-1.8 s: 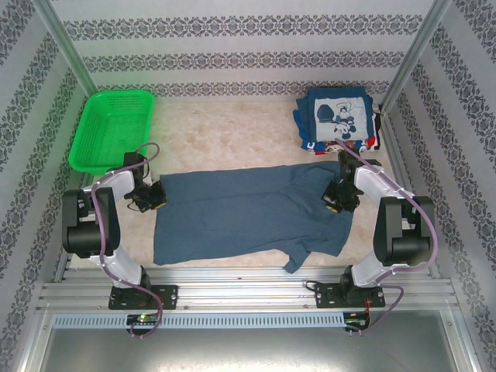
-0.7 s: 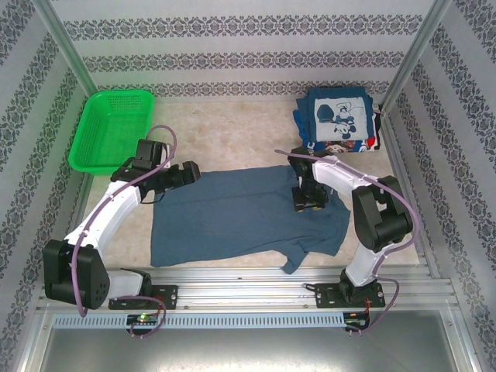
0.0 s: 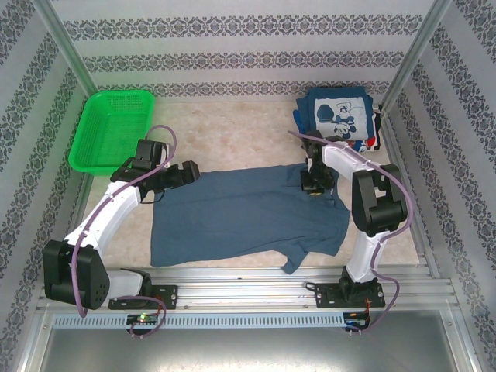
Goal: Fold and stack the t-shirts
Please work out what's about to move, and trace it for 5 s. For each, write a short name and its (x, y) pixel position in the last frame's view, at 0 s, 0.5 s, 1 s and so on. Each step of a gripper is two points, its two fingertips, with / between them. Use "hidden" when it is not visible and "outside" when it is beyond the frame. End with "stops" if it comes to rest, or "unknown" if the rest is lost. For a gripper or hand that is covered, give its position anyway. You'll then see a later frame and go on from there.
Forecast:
robot's left gripper: (172, 181)/(196, 173) (173, 182)/(197, 174) (174, 184)/(198, 177) (174, 188)/(198, 181) (175, 188)/(198, 181) (175, 189)/(199, 182) stops
robot's right gripper: (313, 194)/(314, 194) (313, 184)/(314, 184) (312, 175)/(313, 175) (309, 169)/(315, 169) (307, 166)/(321, 168) (303, 192)/(311, 195) (303, 185)/(310, 189) (303, 179)/(309, 183) (303, 179)/(308, 181) (304, 180)/(305, 180) (304, 178)/(304, 178)

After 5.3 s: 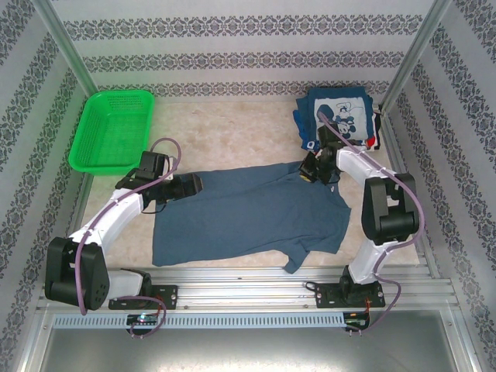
blue t-shirt: (251, 212) (251, 212) (251, 212) (251, 212) (251, 212) (251, 212) (250, 210) (247, 202) (243, 194) (241, 189) (241, 189)
robot's left gripper: (175, 193)/(199, 186) (175, 194)/(199, 187) (176, 195)/(199, 188) (176, 195)/(199, 189) (176, 195)/(199, 189) (176, 195)/(199, 188) (191, 183)/(213, 176) (185, 170)/(207, 162) (189, 151)/(211, 143) (182, 168)/(205, 161) (158, 219)/(182, 208)
robot's right gripper: (303, 176)/(304, 177) (296, 189)/(297, 189) (289, 199)/(290, 199) (286, 203)/(286, 203) (280, 206)/(284, 211) (291, 190)/(304, 201) (299, 183)/(315, 192) (291, 174)/(305, 181) (283, 151)/(297, 159) (303, 202)/(319, 211) (309, 225)/(320, 232)

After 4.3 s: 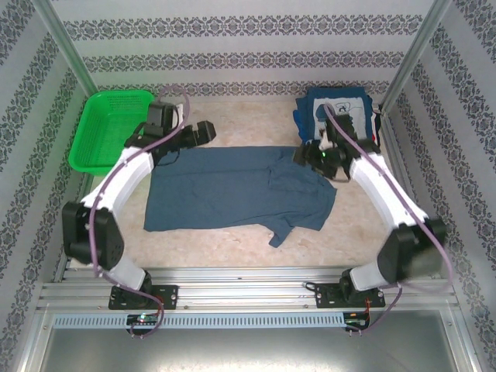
robot's left gripper: (189, 139)/(212, 132) (166, 207)/(191, 197) (149, 228)/(170, 215) (143, 234)/(160, 222) (141, 234)/(153, 225) (143, 233)/(147, 229) (146, 229)/(146, 229) (153, 213)/(154, 212) (152, 201)/(152, 201) stops
robot's right gripper: (297, 161)/(313, 169) (307, 219)/(319, 226) (308, 226)/(319, 232) (310, 229)/(320, 234) (309, 227)/(320, 233) (309, 227)/(319, 233) (309, 227)/(320, 233) (313, 214)/(313, 215) (306, 188)/(307, 188) (296, 174)/(304, 180) (300, 186)/(311, 194)

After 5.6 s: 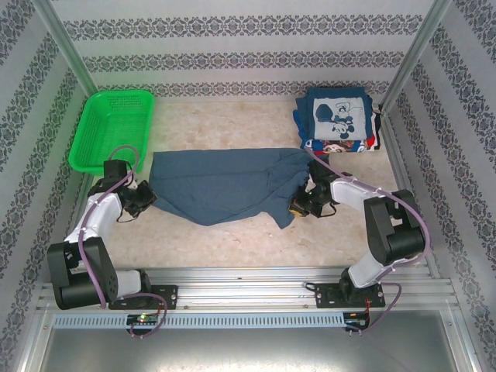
robot's left gripper: (154, 199)/(154, 199) (154, 200)/(154, 200) (154, 203)/(154, 202) (155, 205)/(155, 205) (155, 205)/(156, 205) (156, 207)/(156, 207) (156, 208)/(156, 207) (156, 209)/(156, 209) (155, 208)/(155, 208) (149, 205)/(149, 205) (146, 213)/(146, 213)
robot's right gripper: (291, 210)/(292, 211) (282, 190)/(283, 190) (266, 191)/(266, 192) (266, 188)/(277, 193) (279, 213)/(285, 217) (274, 202)/(280, 206) (275, 204)/(279, 207) (278, 205)/(278, 205) (289, 202)/(289, 202) (317, 213)/(317, 214) (323, 236)/(324, 236)

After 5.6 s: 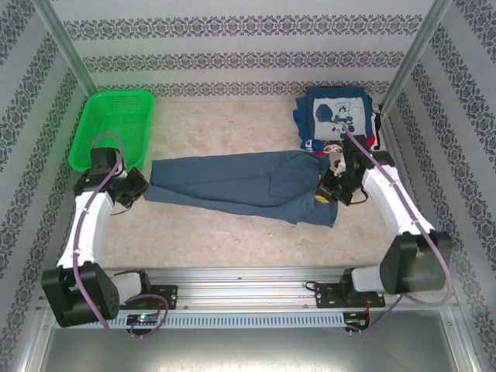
robot's left gripper: (146, 187)/(146, 187) (149, 182)/(149, 182) (149, 185)/(149, 185) (144, 187)/(144, 187) (145, 195)/(145, 194) (146, 191)/(146, 191) (139, 186)/(149, 176) (133, 170)/(145, 158) (151, 193)/(164, 182) (163, 197)/(177, 186) (162, 198)/(176, 188)
robot's right gripper: (317, 197)/(318, 198) (311, 173)/(311, 174) (302, 165)/(302, 166) (297, 161)/(297, 161) (292, 155)/(293, 156) (292, 153)/(292, 153) (290, 150)/(291, 150) (283, 144)/(288, 147) (280, 145)/(289, 150) (274, 171)/(281, 175) (275, 175)/(283, 179)

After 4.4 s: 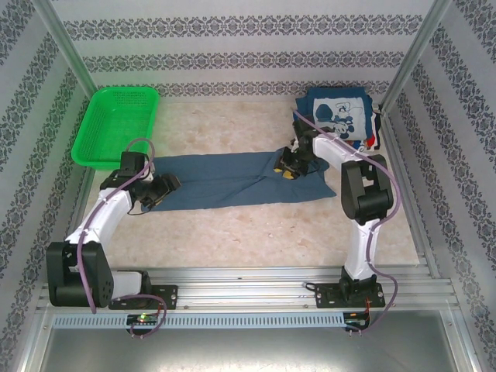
robot's left gripper: (163, 197)/(177, 187) (162, 198)/(176, 188) (162, 198)/(176, 187) (162, 198)/(176, 188) (160, 199)/(175, 189) (162, 202)/(179, 191) (163, 205)/(180, 195) (158, 204)/(177, 194) (156, 203)/(173, 192) (154, 203)/(170, 191) (151, 205)/(168, 193)
robot's right gripper: (276, 171)/(284, 175) (274, 174)/(282, 178) (277, 176)/(280, 178) (271, 164)/(271, 164) (251, 150)/(261, 156) (282, 161)/(284, 162) (275, 156)/(276, 157) (279, 152)/(285, 156) (318, 177)/(328, 184) (318, 182)/(327, 186) (324, 184)/(325, 184)

